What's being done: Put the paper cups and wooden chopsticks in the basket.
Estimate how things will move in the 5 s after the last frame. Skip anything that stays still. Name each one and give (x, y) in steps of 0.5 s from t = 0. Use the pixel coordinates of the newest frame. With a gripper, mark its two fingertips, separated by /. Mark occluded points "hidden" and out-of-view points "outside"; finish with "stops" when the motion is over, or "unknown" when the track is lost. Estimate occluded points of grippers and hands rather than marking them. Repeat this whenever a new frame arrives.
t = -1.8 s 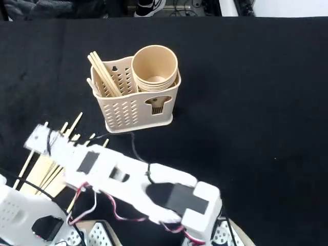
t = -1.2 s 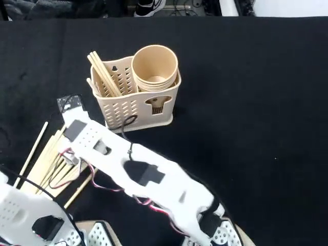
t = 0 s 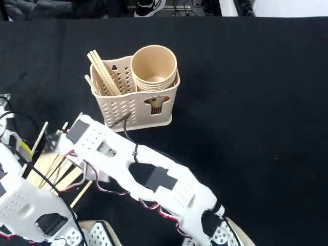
wooden chopstick: (25, 167) (25, 167) (25, 167) (28, 168) (30, 168) (36, 168) (37, 170) (38, 172) (40, 172) (39, 171) (35, 165)
wooden chopstick: (35, 173) (35, 173) (35, 173) (35, 173) (35, 173) (44, 173) (45, 175) (46, 177) (46, 178) (43, 177) (35, 171)
wooden chopstick: (39, 167) (39, 167) (39, 167) (39, 167) (39, 167) (39, 170) (43, 172) (45, 173) (45, 173) (42, 173) (34, 170)
wooden chopstick: (47, 177) (47, 177) (47, 177) (47, 177) (47, 177) (49, 177) (57, 179) (63, 180) (65, 180) stops
wooden chopstick: (57, 153) (58, 153) (58, 153) (58, 153) (58, 153) (66, 156) (70, 157) (73, 158) stops
left gripper: (15, 161)/(32, 158) (25, 155)/(42, 152) (30, 154)/(47, 151) (40, 148)/(45, 146) (39, 143)/(45, 142) (40, 152)/(56, 153) (37, 148)/(51, 148) (33, 145)/(48, 144) (36, 148)/(54, 149) (45, 154)/(60, 156) (45, 149)/(50, 150)
right gripper: (82, 167)/(85, 161) (95, 177)/(97, 171) (114, 179)/(116, 173) (114, 178)/(116, 172) (114, 178)/(116, 172) (115, 180)/(117, 174) stops

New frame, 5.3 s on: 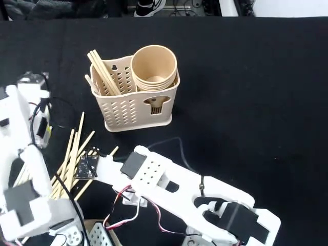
wooden chopstick: (33, 156) (39, 105) (44, 42) (86, 37) (112, 77) (126, 81) stops
wooden chopstick: (30, 167) (27, 169) (27, 169) (27, 169) (27, 169) (27, 169) (27, 169) (29, 170) (49, 168) (59, 149) (41, 92)
wooden chopstick: (28, 167) (24, 167) (24, 167) (24, 167) (24, 167) (24, 167) (24, 167) (27, 168) (51, 167) (62, 151) (58, 100)
left gripper: (41, 141)/(46, 142) (34, 98)/(40, 98) (31, 31)/(41, 26) (76, 26)/(86, 22) (91, 48)/(117, 45) (0, 46)/(34, 76) (28, 131)/(51, 129) (42, 139)/(52, 140) (56, 141)/(63, 142) (58, 124)/(64, 125) (23, 47)/(31, 44)
right gripper: (117, 180)/(119, 174) (119, 182)/(121, 176) (120, 189)/(121, 182) (118, 195)/(119, 189) stops

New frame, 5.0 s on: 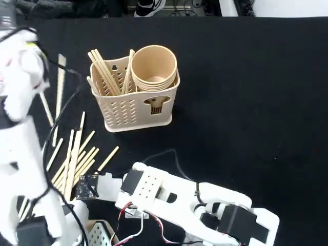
wooden chopstick: (41, 92) (31, 85) (66, 47) (86, 72) (101, 91) stops
wooden chopstick: (58, 100) (65, 105) stops
wooden chopstick: (66, 180) (66, 180) (66, 180) (66, 180) (66, 180) (66, 180) (66, 180) (71, 180) (70, 173) (48, 140) (25, 108)
wooden chopstick: (74, 158) (74, 158) (74, 158) (74, 158) (74, 158) (74, 158) (75, 158) (79, 158) (79, 158) (62, 156) (45, 155)
wooden chopstick: (64, 169) (64, 169) (64, 169) (64, 169) (64, 169) (64, 169) (65, 169) (72, 168) (74, 166) (60, 162) (46, 158)
wooden chopstick: (58, 189) (58, 189) (58, 189) (58, 189) (58, 189) (58, 189) (60, 189) (66, 190) (67, 185) (48, 158) (29, 131)
wooden chopstick: (61, 192) (61, 192) (61, 192) (61, 192) (61, 192) (61, 192) (63, 192) (68, 192) (69, 187) (49, 160) (29, 133)
left gripper: (23, 47)/(31, 44) (0, 46)/(2, 45) (41, 25)/(53, 19) (49, 60)/(75, 58) (55, 95)/(90, 95) (54, 129)/(81, 128) (55, 158)/(74, 156) (66, 166)/(79, 166) (71, 169)/(79, 170) (49, 150)/(58, 148) (27, 130)/(37, 126)
right gripper: (118, 195)/(119, 189) (118, 195)/(119, 189) (118, 195)/(119, 189) (118, 195)/(119, 189) (122, 192)/(124, 186) (141, 177)/(144, 171) (165, 163)/(169, 158) (207, 151)/(212, 148) (240, 142)/(246, 141) (237, 146)/(243, 145) (234, 150)/(241, 149)

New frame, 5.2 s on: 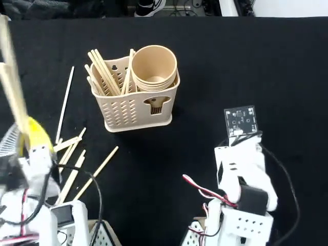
wooden chopstick: (65, 105) (65, 105) hidden hidden (65, 105) (65, 105) (65, 105) (58, 100) (50, 95) stops
wooden chopstick: (16, 95) (42, 79) (90, 48) (119, 71) stops
wooden chopstick: (38, 155) (38, 156) (38, 156) (38, 156) (38, 156) (38, 156) (38, 156) (37, 153) (35, 151) (46, 151) (9, 103)
wooden chopstick: (40, 157) (40, 158) (40, 158) (40, 158) (40, 158) (40, 158) (40, 158) (38, 155) (36, 153) (49, 159) (42, 155)
wooden chopstick: (22, 120) (80, 206) (120, 207) (136, 208) stops
wooden chopstick: (20, 122) (75, 213) (113, 213) (129, 213) stops
left gripper: (18, 122)/(29, 117) (41, 80)/(53, 77) (89, 52)/(102, 51) (93, 57)/(120, 56) (32, 103)/(65, 108) (40, 153)/(60, 152) (40, 155)/(54, 160) (40, 149)/(50, 152) (41, 142)/(46, 145) (43, 137)/(49, 138) (3, 97)/(12, 93)

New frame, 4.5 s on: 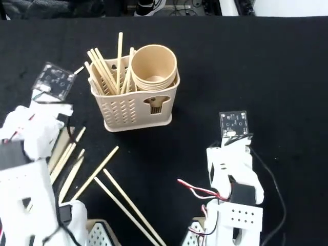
wooden chopstick: (46, 151) (9, 103) (70, 62) (89, 57) (81, 45) (103, 59) (126, 93) (130, 98) stops
wooden chopstick: (49, 159) (42, 155) stops
left gripper: (43, 137)/(49, 138) (3, 97)/(12, 93) (64, 57)/(74, 54) (84, 54)/(93, 53) (76, 39)/(86, 37) (93, 50)/(107, 47) (67, 99)/(94, 97) (25, 139)/(55, 141) (38, 154)/(59, 157) (42, 154)/(59, 159) (44, 150)/(49, 153)
right gripper: (228, 154)/(234, 154) (228, 154)/(234, 154) (228, 154)/(234, 154) (224, 162)/(231, 162) (220, 163)/(227, 162) stops

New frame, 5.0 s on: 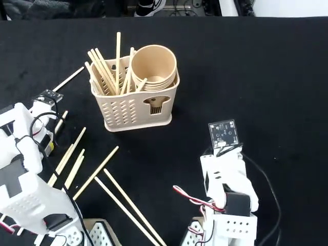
wooden chopstick: (118, 70) (118, 70) (118, 70) (118, 70) (118, 70) (117, 72) (114, 83) stops
wooden chopstick: (43, 153) (46, 143) hidden (51, 105) (51, 72) (94, 72) (102, 94) stops
left gripper: (44, 150)/(49, 153) (48, 147)/(53, 149) (45, 128)/(51, 126) (38, 90)/(46, 89) (22, 52)/(32, 47) (70, 47)/(85, 46) (60, 90)/(91, 92) (59, 139)/(81, 141) (68, 145)/(75, 148) (58, 127)/(65, 128) (49, 109)/(56, 108)

